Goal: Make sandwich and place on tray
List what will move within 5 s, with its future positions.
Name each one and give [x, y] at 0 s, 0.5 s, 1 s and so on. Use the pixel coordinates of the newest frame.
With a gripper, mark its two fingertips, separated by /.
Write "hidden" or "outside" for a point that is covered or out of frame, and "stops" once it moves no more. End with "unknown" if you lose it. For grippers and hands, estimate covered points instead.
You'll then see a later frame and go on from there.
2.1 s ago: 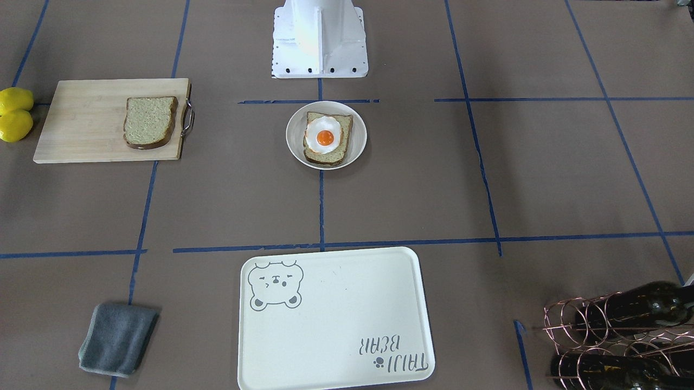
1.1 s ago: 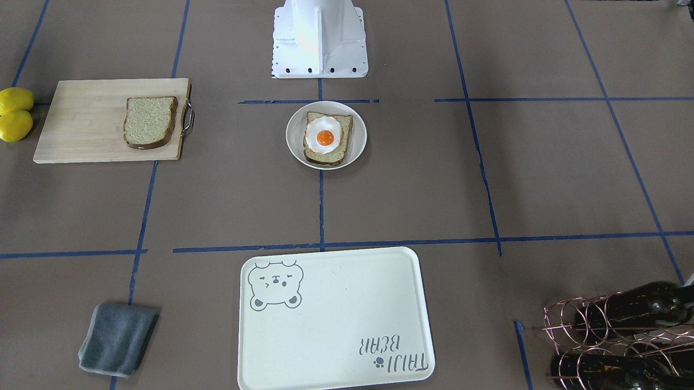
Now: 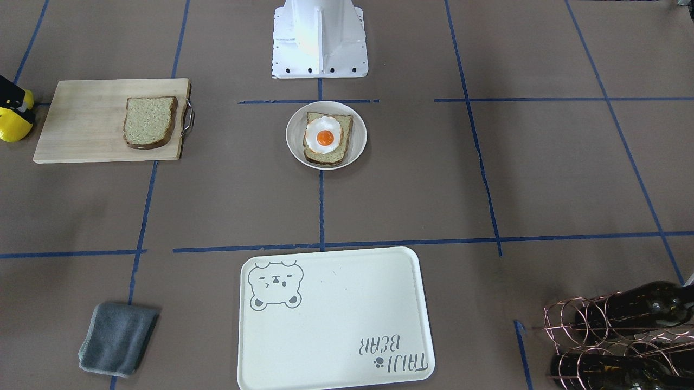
plain bread slice: [150, 121] [150, 121] [150, 121] [150, 121] [150, 121] [150, 121] [150, 121] [150, 120] [158, 118] [173, 114] [192, 111]
robot's right gripper: [31, 119]/outside [100, 121]/[64, 131] [132, 122]/[101, 129] [136, 120]/[112, 126] [140, 119]/[121, 124] [138, 120]/[123, 124] [135, 121]/[123, 124] [132, 123]/[129, 123] [133, 120]/[131, 121] [140, 110]/[139, 110] [174, 110]/[172, 111]

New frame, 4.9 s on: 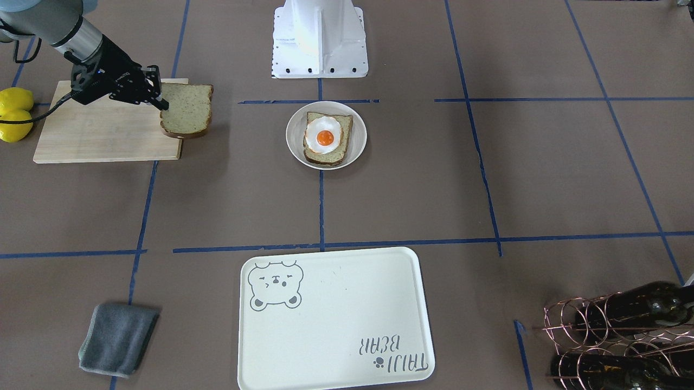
plain bread slice: [186, 110] [233, 117] [280, 123] [327, 129] stops
robot's left gripper: outside outside outside outside outside outside outside outside outside outside/[658, 123] [575, 130]/[538, 115]
robot's right gripper: [168, 109]/[167, 109] [221, 118]/[219, 119] [287, 119]/[286, 119] [309, 128]/[308, 128] [310, 129]/[308, 130] [318, 126]/[291, 133] [287, 143]/[251, 150] [204, 165]/[161, 175] [64, 168]/[15, 185] outside outside

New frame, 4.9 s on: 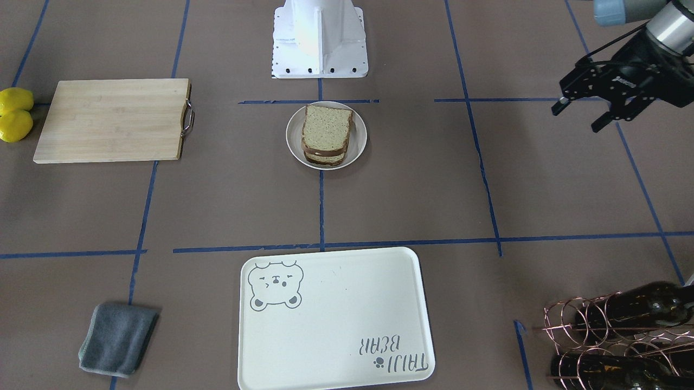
plain bread slice: [326, 130] [326, 130] [326, 130] [326, 130] [326, 130] [326, 130] [326, 130] [324, 122] [328, 135] [334, 152] [334, 182]
round white plate: [326, 135] [326, 135] [326, 135] [326, 135] [326, 135] [326, 135] [326, 135] [324, 133] [329, 147] [335, 164] [336, 195]
egg-topped bread slice: [327, 139] [327, 139] [327, 139] [327, 139] [327, 139] [327, 139] [327, 139] [324, 135] [328, 150] [335, 168] [336, 199]
robot's left gripper: [589, 130]/[551, 114] [480, 136]/[446, 125] [414, 144]/[381, 137] [390, 144]/[368, 139] [378, 139]/[359, 134] [370, 138]/[355, 134] [365, 137]/[354, 135] [359, 135]/[358, 135] [362, 138]/[360, 138] [374, 151]/[373, 151] [380, 187]/[378, 187]

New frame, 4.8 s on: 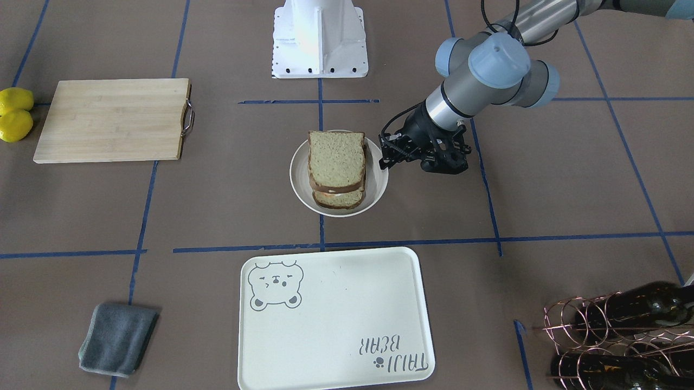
plain bread slice: [337, 161] [329, 214] [321, 259] [322, 280] [325, 295] [328, 304] stops
round white plate: [338, 174] [332, 226] [326, 270] [327, 290] [331, 305] [334, 314] stops
egg-topped bread slice: [338, 179] [332, 230] [326, 274] [327, 294] [331, 308] [334, 317] stops
robot's left gripper: [381, 168]/[379, 167] [378, 216]/[376, 216] [371, 257]/[370, 257] [374, 288]/[373, 288] [378, 298]/[376, 298] [385, 297]/[366, 300] [389, 294]/[351, 298] [399, 265]/[357, 263] [463, 220]/[419, 210] [582, 207]/[533, 192] [688, 185]/[638, 175]

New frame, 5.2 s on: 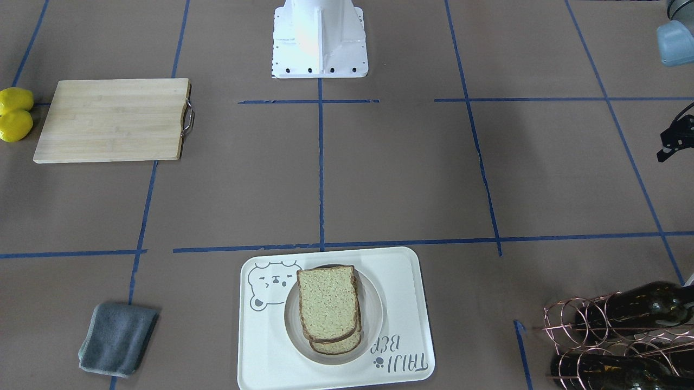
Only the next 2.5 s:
robot's left gripper: outside/[659, 160] outside/[677, 134] outside/[682, 129] outside/[685, 126] stops

